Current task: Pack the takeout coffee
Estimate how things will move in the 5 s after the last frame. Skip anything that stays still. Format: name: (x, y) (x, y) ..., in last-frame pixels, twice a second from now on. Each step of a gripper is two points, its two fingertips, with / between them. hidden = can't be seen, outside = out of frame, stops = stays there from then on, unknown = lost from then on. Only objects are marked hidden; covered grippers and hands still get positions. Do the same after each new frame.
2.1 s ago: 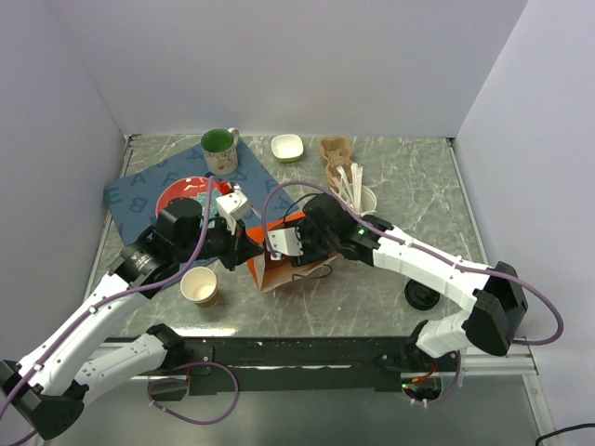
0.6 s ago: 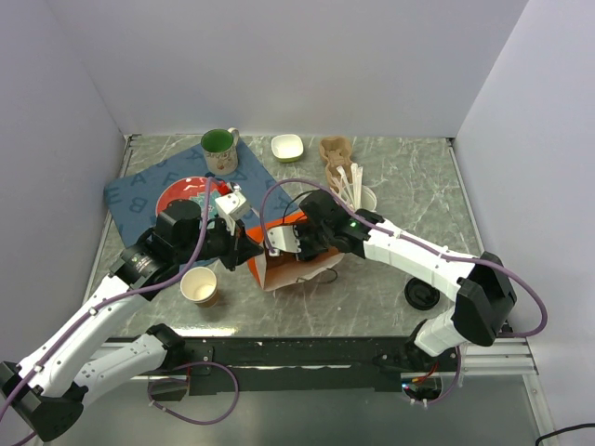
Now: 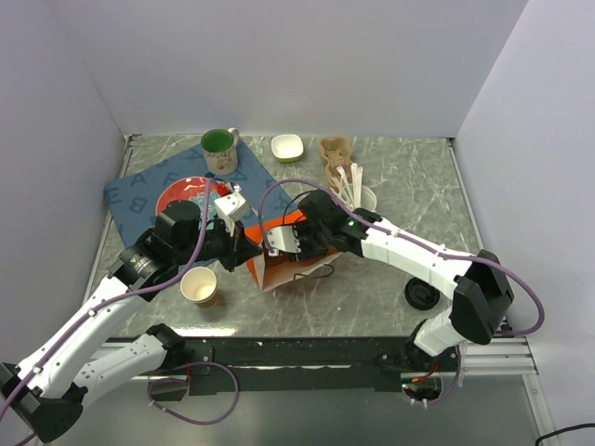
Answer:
robot's right gripper: (304, 250)/(301, 235) (303, 248)/(300, 232) (305, 250)/(301, 230) (304, 247)/(302, 233) (304, 245)/(302, 230) (303, 237)/(302, 222) (299, 243)/(296, 222) (298, 240)/(296, 227) (298, 239)/(297, 231) stops

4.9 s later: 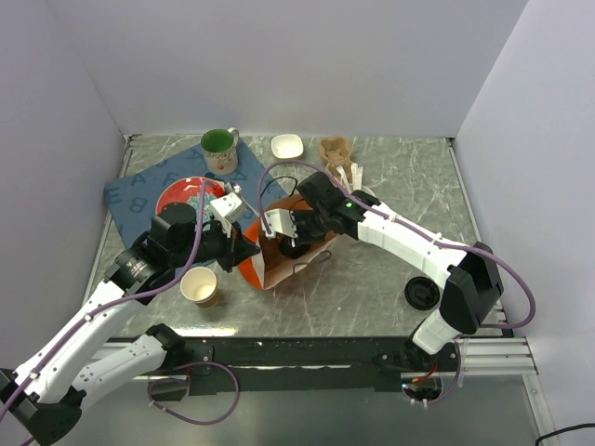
orange paper bag: (285, 243) (285, 243) (285, 242) (284, 239) (286, 241) (288, 249) (286, 255) (286, 255) (286, 256) stops
brown coffee cup with black lid: (293, 245) (294, 245) (293, 239) (293, 232) (312, 222) (355, 216) (360, 264) (360, 276) (362, 284) (368, 282) (368, 282)
robot's left gripper: (259, 249)/(259, 249) (257, 248)/(257, 248) (253, 246)/(253, 246) (253, 242)/(253, 242) (244, 236)/(244, 236) (243, 242)/(243, 242) (239, 246)/(239, 246) (241, 248)/(241, 248) (240, 243)/(240, 243) stops
robot's right gripper: (298, 239)/(296, 232) (299, 237)/(298, 229) (300, 238)/(301, 230) (303, 231)/(306, 223) (325, 216)/(330, 210) (373, 214)/(381, 215) (366, 264)/(373, 266) (358, 278)/(363, 281) (369, 276)/(390, 289) (373, 266)/(401, 271) (355, 267)/(386, 269)

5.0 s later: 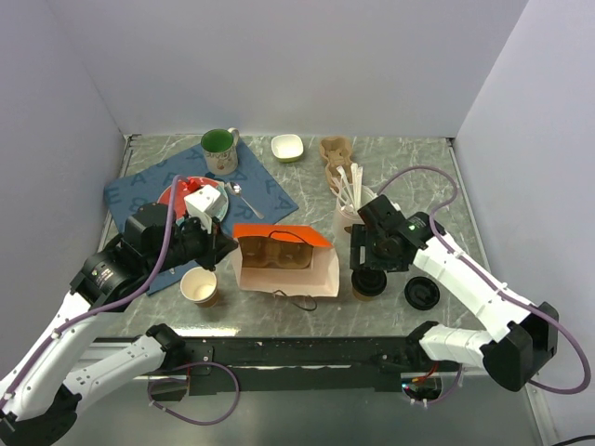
orange paper bag: (285, 260) (285, 259) (287, 258) (287, 258) (287, 258) (289, 255) (290, 253) (284, 257) (293, 259) (306, 260) (309, 261)
brown coffee cup with black lid: (368, 282) (368, 282) (368, 282) (368, 282) (368, 282) (363, 257) (348, 232) (303, 250) hidden hidden hidden
robot's left gripper: (237, 243)/(237, 243) (239, 244)/(239, 244) (241, 244)/(241, 244) (241, 244)/(241, 244) (241, 244)/(241, 244) (242, 245)/(242, 245) (248, 245)/(248, 245) (249, 246)/(249, 246) (257, 248)/(257, 248) (259, 245)/(266, 251) (246, 244)/(257, 247)
robot's right gripper: (355, 267)/(386, 269) (355, 274)/(384, 274) (357, 276)/(384, 277) (357, 276)/(384, 277) (357, 277)/(383, 278) (364, 249)/(392, 248) (354, 239)/(375, 218) (300, 259)/(309, 226) (305, 270)/(305, 238) (311, 279)/(310, 249) (301, 275)/(304, 246)

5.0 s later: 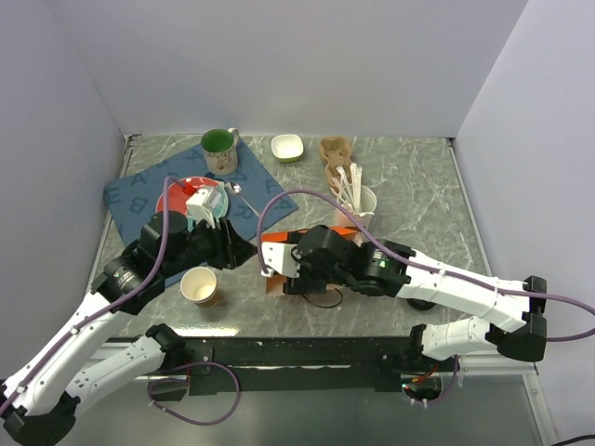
orange paper bag: (309, 261) (311, 258) (311, 256) (312, 254) (312, 254) (310, 257) (307, 258) (303, 259) (299, 261) (294, 265) (292, 266)
robot's left gripper: (246, 245)/(257, 248) (257, 256)/(269, 258) (254, 253)/(267, 255) (261, 257)/(272, 258) (266, 256)/(266, 256) (263, 251)/(263, 251) (256, 261)/(256, 261) (262, 266)/(262, 266) (259, 270)/(259, 270) (242, 262)/(255, 269) (228, 278)/(243, 277)
robot's right gripper: (301, 275)/(304, 245) (300, 271)/(304, 242) (295, 269)/(300, 240) (294, 267)/(300, 239) (299, 263)/(305, 235) (313, 271)/(317, 243) (305, 280)/(308, 252) (314, 262)/(314, 235) (315, 258)/(312, 232) (304, 271)/(302, 244) (297, 275)/(298, 248)

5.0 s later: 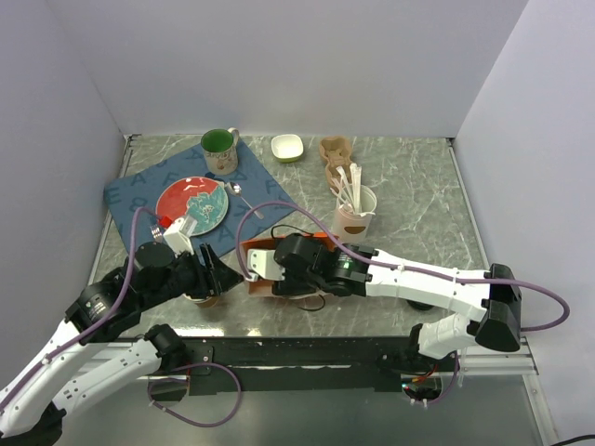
robot's left gripper: (227, 278)/(242, 276) (244, 264)/(246, 264) (253, 262)/(253, 262) (252, 268)/(252, 268) (254, 274)/(254, 274) (257, 275)/(257, 275) (256, 274)/(256, 274) (257, 275)/(257, 275) stops
robot's right gripper: (297, 275)/(298, 248) (296, 276)/(299, 249) (297, 269)/(298, 241) (310, 270)/(309, 243) (312, 279)/(308, 253) (313, 272)/(310, 247) (317, 267)/(315, 242) (316, 269)/(315, 244) (313, 264)/(313, 237) (307, 271)/(307, 245) (303, 263)/(306, 238)

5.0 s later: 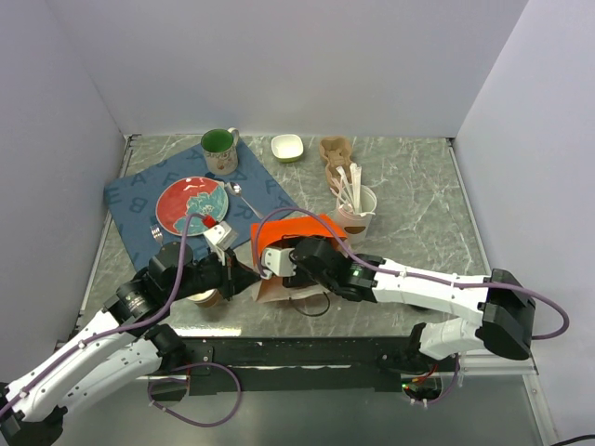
robot's right gripper: (304, 262)/(306, 237) (309, 263)/(312, 238) (310, 261)/(313, 237) (321, 261)/(323, 236) (324, 261)/(325, 236) (321, 259)/(322, 235) (315, 258)/(317, 234) (311, 254)/(315, 231) (308, 253)/(313, 230) (308, 254)/(314, 226) (312, 262)/(317, 232)

